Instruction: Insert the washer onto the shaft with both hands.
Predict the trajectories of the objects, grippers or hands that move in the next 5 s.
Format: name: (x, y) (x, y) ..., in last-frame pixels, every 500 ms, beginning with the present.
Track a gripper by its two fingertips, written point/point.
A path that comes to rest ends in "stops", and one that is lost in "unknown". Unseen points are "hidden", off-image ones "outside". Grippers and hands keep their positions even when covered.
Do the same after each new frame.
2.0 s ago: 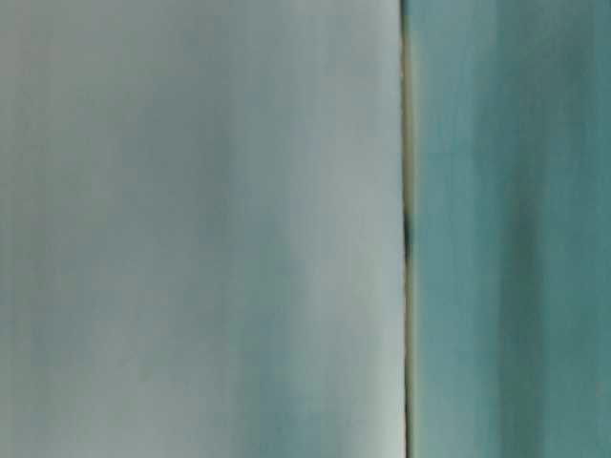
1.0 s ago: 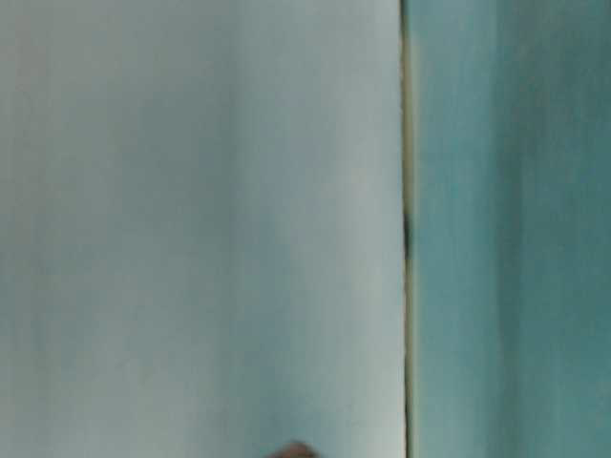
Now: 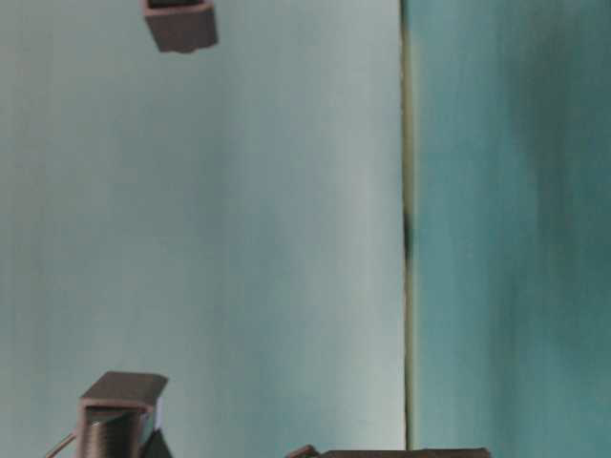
left gripper: (487, 455)/(487, 456) (492, 451)/(492, 456) (480, 442)/(485, 456) (535, 442)/(541, 456) (584, 440)/(591, 456) (605, 430)/(609, 456) outside outside outside outside outside

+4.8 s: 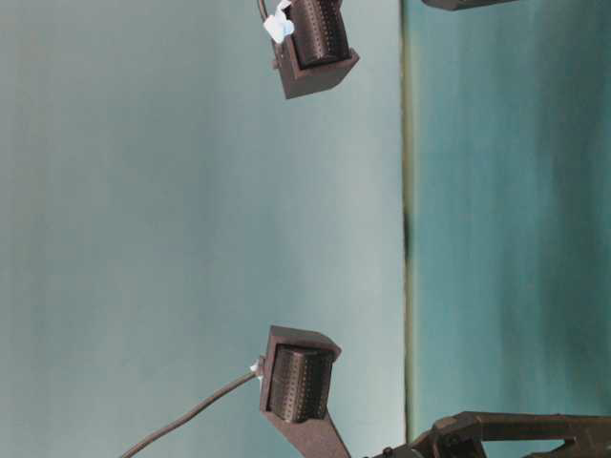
threaded steel shaft: hidden hidden hidden hidden hidden hidden hidden (588, 26) (545, 41) (503, 56) (485, 66)
silver ring washer: hidden hidden hidden hidden hidden hidden hidden (593, 420) (542, 383) (492, 346) (453, 312)
left gripper: outside outside outside outside outside outside outside (594, 417)/(602, 437) (539, 380)/(553, 394) (484, 342)/(505, 351) (445, 310)/(464, 314)
right gripper: outside outside outside outside outside outside outside outside outside (537, 11)/(521, 14) (525, 23)/(507, 24)

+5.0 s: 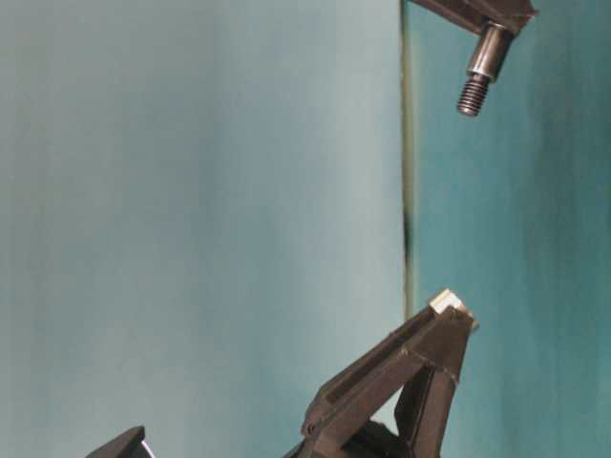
threaded steel shaft: (485, 66) (532, 91) (531, 108) (530, 126) (521, 143) (510, 155) (510, 161) (511, 165) (512, 167) (515, 170) (519, 171)
silver ring washer: (453, 311) (462, 261) (467, 240) (472, 219) (480, 201) (492, 186) (503, 171) (513, 161) (523, 153) (528, 149) (528, 150)
left gripper: (444, 309)/(463, 313) (454, 259)/(472, 261) (460, 238)/(477, 239) (465, 216)/(482, 217) (474, 199)/(491, 197) (487, 184)/(504, 180) (499, 168)/(516, 163) (509, 157)/(527, 151) (519, 148)/(538, 142) (506, 145)/(528, 136) (461, 151)/(491, 135)
right gripper: (525, 23)/(507, 24) (575, 50)/(554, 51) (574, 69)/(553, 69) (574, 88)/(552, 88) (566, 106)/(545, 106) (556, 119)/(535, 118) (553, 125)/(532, 125) (555, 127)/(534, 127) (560, 128)/(539, 128) stops

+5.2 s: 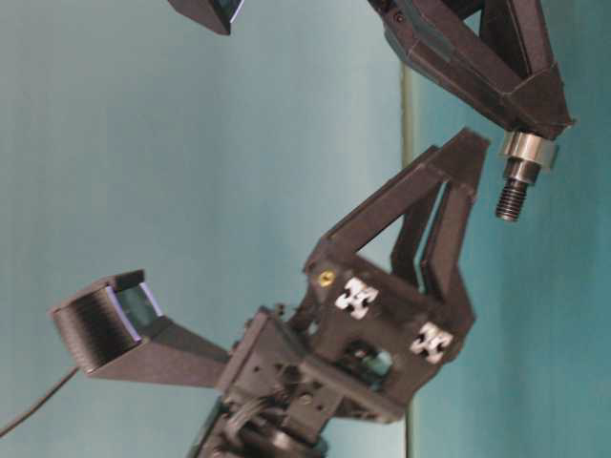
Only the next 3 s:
left gripper: (446, 153)/(478, 135) (430, 263)/(462, 271) (414, 372)/(446, 406) (414, 376)/(447, 410) stops

